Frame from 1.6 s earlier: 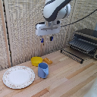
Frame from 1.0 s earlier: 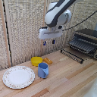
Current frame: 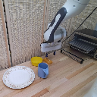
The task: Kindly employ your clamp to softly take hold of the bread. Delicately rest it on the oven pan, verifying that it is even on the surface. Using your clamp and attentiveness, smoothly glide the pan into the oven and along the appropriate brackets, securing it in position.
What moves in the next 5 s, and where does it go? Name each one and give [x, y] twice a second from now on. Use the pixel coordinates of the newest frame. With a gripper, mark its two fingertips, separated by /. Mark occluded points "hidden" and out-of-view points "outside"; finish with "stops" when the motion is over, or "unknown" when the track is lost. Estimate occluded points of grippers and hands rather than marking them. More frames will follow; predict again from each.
small golden bread loaf: [48, 61] [48, 61] [48, 61] [49, 60] [50, 55] [54, 45] [60, 37] [65, 32] [71, 30] [78, 33] [81, 37]
gripper: [55, 54]/[48, 56] [53, 58]/[47, 60] [51, 59]/[45, 62] [51, 59]/[46, 61] [51, 55]/[47, 56] [55, 44]/[50, 45] [62, 36]/[57, 37] [68, 31]/[62, 31] [75, 28]/[69, 28] [84, 30]/[78, 30] [86, 38]/[81, 37]

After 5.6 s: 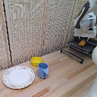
small golden bread loaf: [82, 43] [81, 43] [79, 44] stops
gripper: [88, 42]/[83, 41] [85, 41]/[80, 40] [86, 41]/[79, 40] [83, 35]/[76, 34] [84, 28]/[77, 27] [86, 23]/[77, 22] [87, 21]/[78, 22] [86, 21]/[77, 23] [85, 22]/[76, 25] [86, 21]/[78, 26] [87, 20]/[79, 26]

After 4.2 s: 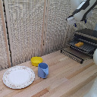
gripper: [86, 22]/[77, 26] [87, 20]/[79, 26] [86, 21]/[78, 27] [79, 27]/[73, 34] [74, 32]/[70, 39] [72, 36]/[69, 43] [72, 38]/[70, 45] [75, 39]/[73, 46] [75, 44]/[72, 50] [76, 43]/[73, 49] [74, 46]/[74, 47]

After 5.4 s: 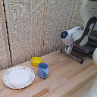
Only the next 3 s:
small golden bread loaf: [79, 44] [81, 43] [83, 42] [84, 42] hidden hidden hidden
dark ridged oven pan: [83, 45] [85, 43] [87, 43] [88, 42] [89, 42] [89, 42] [90, 41]
gripper: [74, 47]/[74, 47] [76, 45]/[76, 45] [77, 44]/[77, 45] [79, 44]/[79, 45] [81, 43]/[79, 45] [80, 43]/[76, 47] [79, 41]/[74, 46]

